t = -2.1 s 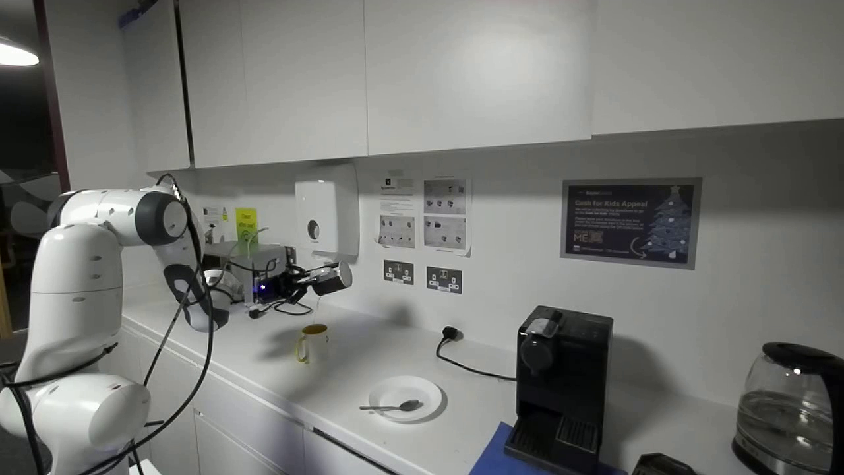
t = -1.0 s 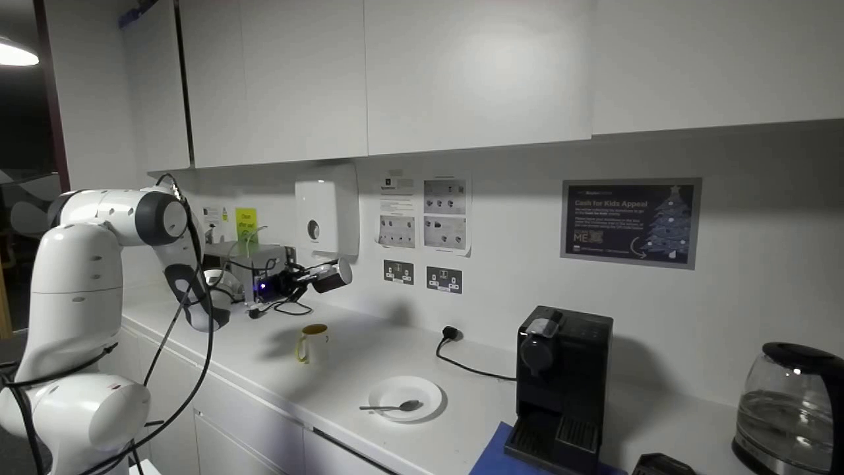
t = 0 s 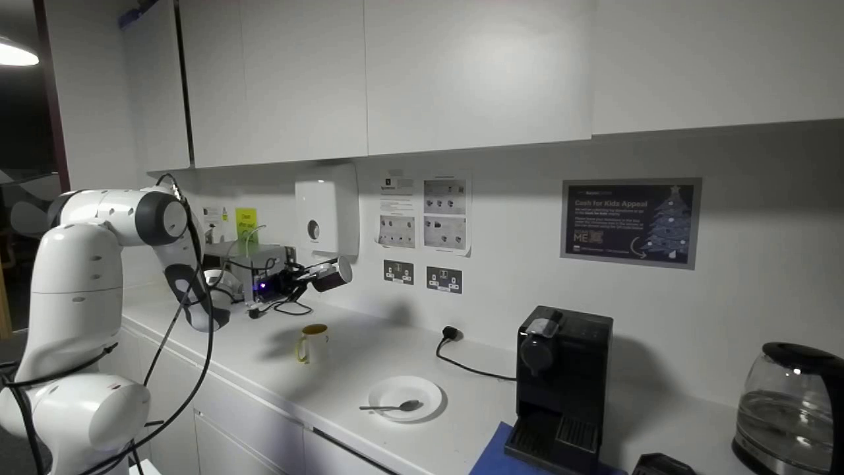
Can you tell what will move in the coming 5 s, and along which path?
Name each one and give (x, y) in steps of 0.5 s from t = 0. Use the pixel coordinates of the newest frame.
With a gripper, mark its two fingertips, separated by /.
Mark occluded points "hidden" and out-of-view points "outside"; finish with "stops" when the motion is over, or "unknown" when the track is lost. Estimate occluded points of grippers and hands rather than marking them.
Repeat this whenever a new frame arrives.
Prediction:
black and grey mug: (331, 273) (331, 273) (331, 273) (332, 274) (333, 272) (335, 268) (336, 263) (338, 260) (340, 261) (343, 266) (348, 273)
gripper: (317, 269)/(318, 274) (317, 269)/(318, 274) (317, 269)/(318, 275) (318, 270)/(319, 275) (319, 268)/(319, 274) (320, 263)/(320, 269) (321, 258)/(320, 264) (323, 256)/(322, 262) (324, 256)/(323, 262) (330, 260)/(328, 265) (336, 268)/(333, 272)

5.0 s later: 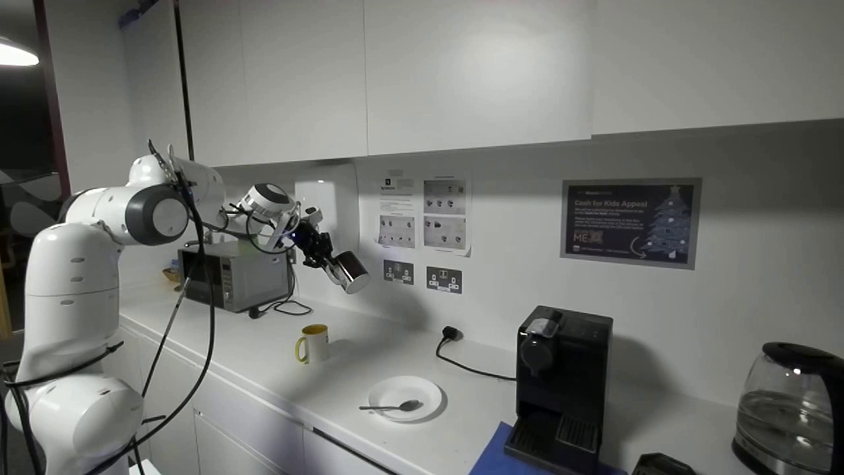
black and grey mug: (348, 273) (348, 277) (347, 280) (347, 287) (347, 303) (347, 317) (346, 331) (350, 336) (355, 343) stops
gripper: (336, 268)/(333, 272) (342, 270)/(338, 272) (344, 273)/(340, 274) (340, 287)/(335, 287) (341, 304)/(336, 303) (341, 319)/(336, 318) (338, 332)/(333, 331) (342, 338)/(337, 337) (347, 345)/(342, 344) stops

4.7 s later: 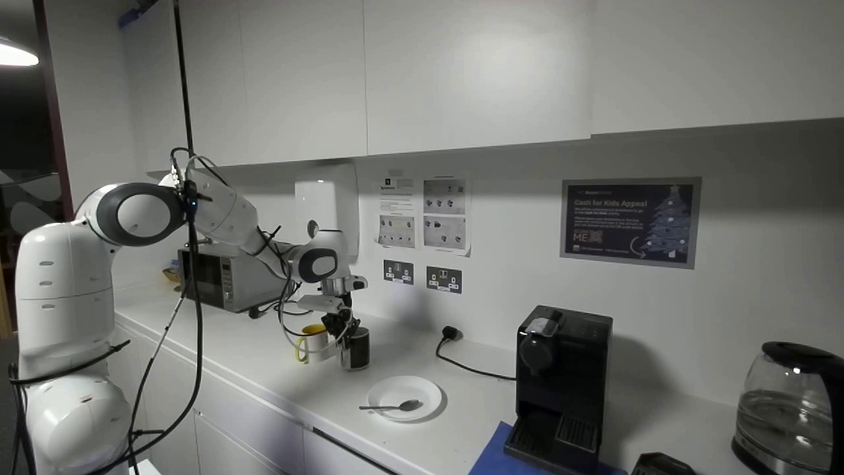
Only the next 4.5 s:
gripper: (347, 350)/(342, 349) (347, 351)/(341, 350) (355, 347)/(336, 344) (357, 330)/(333, 328) (352, 317)/(328, 316) (341, 310)/(317, 310) (330, 309)/(304, 309) (320, 309)/(294, 309) (314, 306)/(287, 307) (313, 307)/(286, 308)

